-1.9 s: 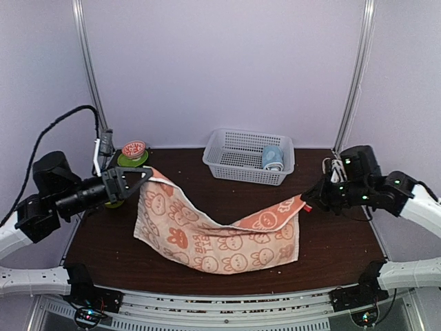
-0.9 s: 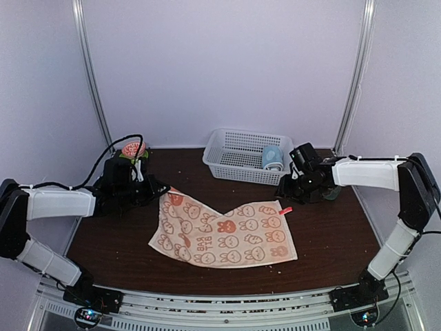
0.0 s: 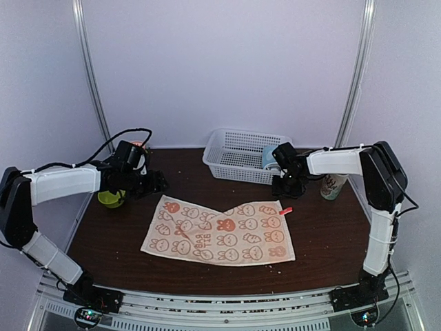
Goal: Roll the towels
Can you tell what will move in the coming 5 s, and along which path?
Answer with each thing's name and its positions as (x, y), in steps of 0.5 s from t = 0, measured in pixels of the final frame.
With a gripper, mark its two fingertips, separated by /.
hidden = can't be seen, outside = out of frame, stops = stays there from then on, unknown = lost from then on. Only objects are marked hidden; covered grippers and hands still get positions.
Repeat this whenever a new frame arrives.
robot's left gripper: (151, 192)/(168, 186) (155, 193)/(173, 192) (156, 191)/(174, 191) (155, 193)/(173, 193) (155, 194)/(172, 194) (150, 193)/(168, 191) (147, 198)/(165, 197) (146, 197)/(165, 196) (151, 195)/(169, 194) (155, 198)/(167, 197) (161, 198)/(165, 197)
robot's right gripper: (274, 195)/(285, 196) (274, 195)/(283, 196) (277, 201)/(285, 202) (277, 202)/(289, 203) (276, 181)/(287, 184) (281, 175)/(293, 177) (278, 200)/(286, 202) (282, 203)/(282, 203) (286, 206)/(286, 206) stops

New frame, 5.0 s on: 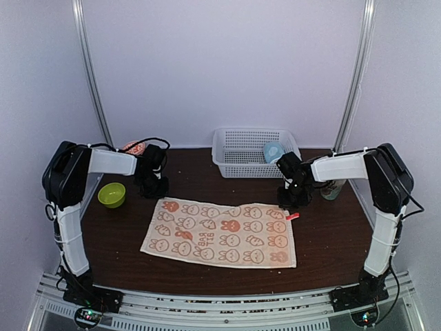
orange bunny-print towel: (223, 233) (224, 232) (226, 231) (227, 232) (226, 240) (226, 244) stops
robot's left gripper: (161, 198)/(165, 197) (161, 200)/(161, 200) (156, 202)/(156, 202) (151, 202)/(151, 202) (144, 220)/(144, 220) (142, 236)/(142, 236) (136, 246)/(146, 244) (133, 231)/(144, 228) (172, 243)/(174, 243) (165, 238)/(171, 237) (183, 242)/(186, 242)
robot's right gripper: (286, 207)/(286, 207) (286, 200)/(286, 200) (292, 194)/(292, 194) (300, 199)/(300, 199) (302, 217)/(302, 217) (302, 232)/(302, 232) (298, 238)/(310, 240) (295, 224)/(306, 226) (287, 252)/(296, 253) (290, 226)/(301, 229) (284, 229)/(293, 231)

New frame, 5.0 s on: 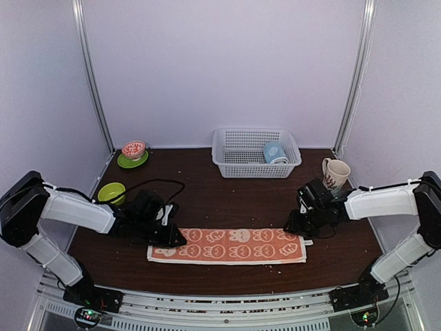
orange bunny-print towel: (227, 246) (228, 243) (229, 241) (229, 241) (227, 241) (236, 241) (243, 239) (239, 238) (225, 241) (216, 244) (212, 245)
robot's left gripper: (183, 242)/(186, 242) (183, 243)/(187, 243) (191, 221)/(195, 221) (187, 226)/(191, 225) (187, 223)/(191, 223) (184, 223)/(188, 223) (183, 233)/(187, 233) (180, 228)/(184, 227) (160, 224)/(164, 223) (147, 228)/(151, 227) (146, 230)/(149, 230)
robot's right gripper: (284, 229)/(293, 231) (285, 215)/(295, 219) (304, 231)/(315, 234) (303, 239)/(313, 245) (296, 246)/(305, 248) (301, 249)/(302, 249) (317, 226)/(318, 226) (289, 213)/(290, 213) (223, 231)/(224, 230) (206, 242)/(208, 242) (196, 249)/(197, 248)

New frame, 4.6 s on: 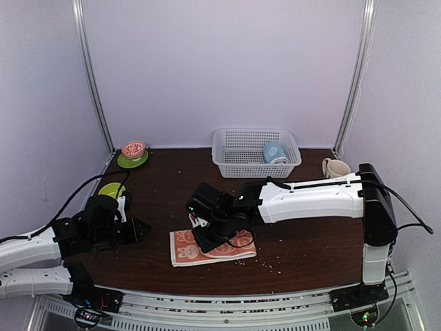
orange bunny-print towel: (213, 245) (212, 245) (210, 246) (210, 246) (210, 246) (210, 246) (208, 245) (204, 244) (198, 245) stops
robot's left gripper: (147, 229)/(150, 228) (146, 231)/(149, 230) (146, 231)/(149, 230) (159, 226)/(165, 225) (169, 238)/(182, 236) (174, 243)/(181, 242) (175, 236)/(175, 236) (170, 237)/(170, 237) (164, 245)/(164, 245) (163, 238)/(164, 238) (160, 239)/(160, 239)
robot's right gripper: (201, 243)/(203, 242) (196, 251)/(197, 250) (177, 257)/(194, 248) (230, 222)/(244, 221) (232, 234)/(246, 233) (233, 232)/(245, 230) (233, 232)/(245, 231) (234, 239)/(247, 237) (239, 246)/(249, 245) (231, 245)/(243, 244) (234, 248)/(234, 248)

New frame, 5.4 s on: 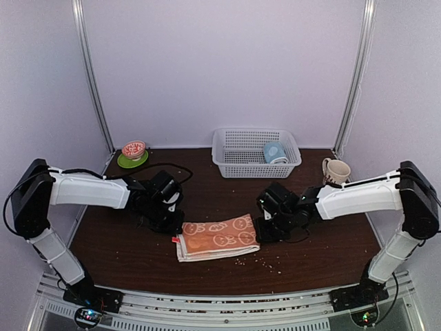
orange bunny-print towel: (218, 239) (226, 237) (232, 235) (232, 235) (231, 235) (230, 235) (230, 235) (232, 235) (234, 234) (236, 234) (240, 233)
robot's left gripper: (180, 231)/(180, 232) (196, 228)/(197, 228) (181, 219)/(195, 221) (209, 228)/(212, 228) (205, 232)/(209, 232) (201, 230)/(210, 231) (198, 210)/(210, 211) (198, 212)/(209, 213) (202, 217)/(212, 218) (200, 228)/(207, 229) (200, 228)/(207, 228)
robot's right gripper: (258, 239)/(258, 239) (269, 236)/(280, 236) (252, 236)/(261, 237) (251, 242)/(260, 243) (247, 216)/(257, 218) (252, 220)/(261, 223) (244, 220)/(254, 221) (259, 244)/(269, 244) (266, 227)/(276, 229) (272, 233)/(282, 237) (267, 231)/(275, 235)

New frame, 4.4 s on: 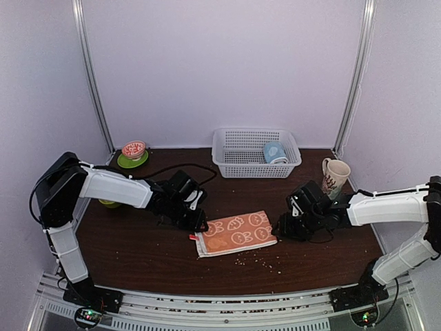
orange bunny-print towel: (234, 234) (239, 233) (244, 233) (249, 231) (247, 234) (244, 235) (240, 236) stops
robot's left gripper: (200, 228)/(207, 229) (200, 228)/(207, 228) (200, 228)/(207, 228) (201, 222)/(211, 223) (204, 221)/(212, 222) (207, 221)/(215, 221) (217, 219)/(225, 218) (233, 219)/(241, 217) (246, 214)/(253, 211) (256, 217)/(261, 212) (256, 223)/(260, 219)
robot's right gripper: (272, 232)/(283, 235) (269, 232)/(278, 237) (271, 236)/(272, 236) (285, 224)/(285, 224) (277, 230)/(277, 230) (267, 235)/(267, 235) (259, 241)/(260, 240) (252, 244)/(259, 241) stops

